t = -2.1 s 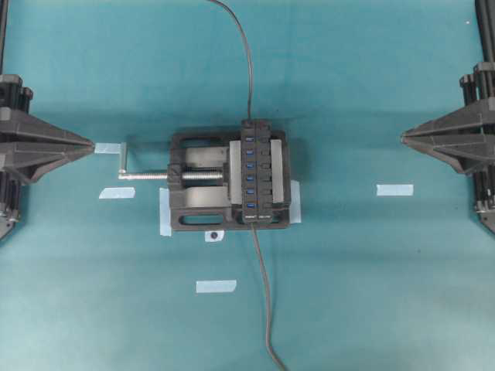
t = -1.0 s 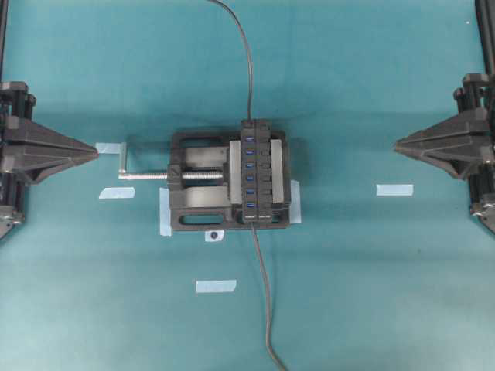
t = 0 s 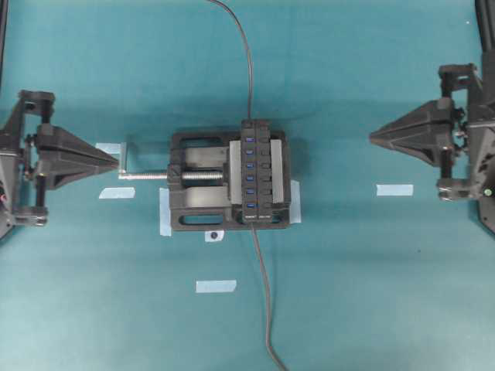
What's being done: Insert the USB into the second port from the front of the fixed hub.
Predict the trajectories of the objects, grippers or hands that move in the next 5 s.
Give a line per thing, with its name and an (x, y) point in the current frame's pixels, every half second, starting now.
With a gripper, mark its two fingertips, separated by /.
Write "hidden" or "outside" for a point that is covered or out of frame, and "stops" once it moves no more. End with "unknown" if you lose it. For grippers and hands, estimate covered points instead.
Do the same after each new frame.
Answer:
robot's left gripper: (108, 153)/(108, 155) (124, 159)/(124, 161) (124, 159)/(124, 161) (124, 159)/(124, 161) (124, 160)/(124, 162) (124, 159)/(124, 161) (124, 160)/(124, 162) (123, 160)/(123, 162) (119, 159)/(119, 161) (110, 157)/(110, 159) (110, 158)/(110, 160)
robot's right gripper: (372, 137)/(372, 136) (347, 132)/(347, 131) (330, 126)/(330, 125) (305, 123)/(305, 121) (293, 121)/(293, 119) (283, 117)/(284, 115) (270, 116)/(270, 115) (267, 116)/(268, 115) (264, 126)/(266, 107) (259, 140)/(263, 100) (250, 140)/(254, 100)

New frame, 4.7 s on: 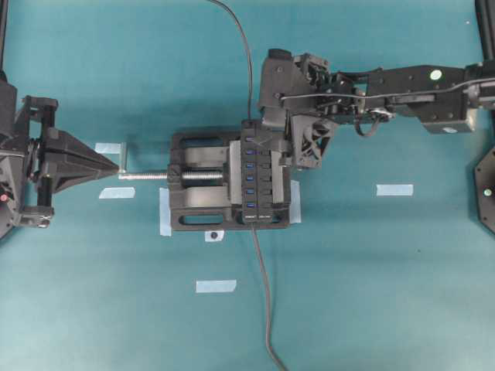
black USB plug with cable: (249, 123) (249, 123) (249, 123) (248, 123) (247, 124) (247, 122) (248, 123) (249, 132) (253, 151) (254, 173) (250, 182)
robot's left gripper: (110, 158)/(110, 160) (110, 158)/(110, 160) (110, 158)/(110, 160) (110, 158)/(110, 160) (110, 158)/(110, 161) (104, 157)/(104, 159) stops
robot's right gripper: (256, 140)/(260, 99) (248, 140)/(252, 100) (249, 137)/(252, 104) (250, 125)/(251, 118) (250, 123)/(250, 119) (248, 120)/(249, 115) (255, 117)/(255, 112) (254, 124)/(255, 119) (257, 152)/(258, 147) (256, 171)/(256, 166) (251, 179)/(251, 174)

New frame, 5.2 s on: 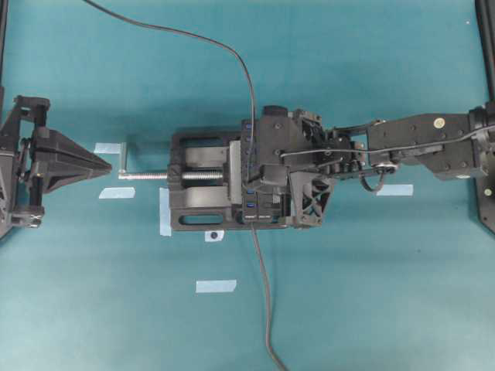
robot's right gripper: (251, 180)/(251, 176) (251, 182)/(252, 177) (252, 184)/(252, 179) (254, 185)/(254, 180) (255, 186)/(255, 182) (257, 187)/(257, 183) (257, 188)/(257, 184) (258, 190)/(258, 185) stops

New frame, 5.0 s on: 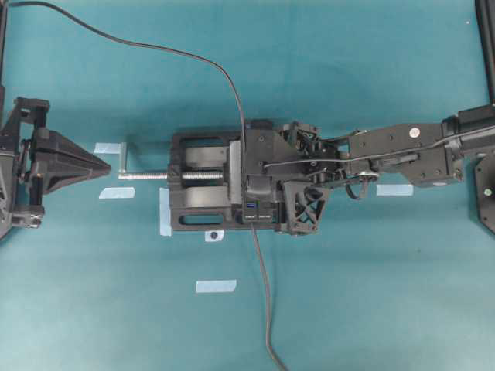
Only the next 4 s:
robot's right gripper: (262, 192)/(262, 187) (262, 205)/(262, 178) (258, 211)/(258, 171) (261, 205)/(262, 165) (269, 199)/(270, 158) (277, 198)/(278, 155) (286, 195)/(287, 152) (295, 192)/(296, 148) (298, 192)/(298, 147)

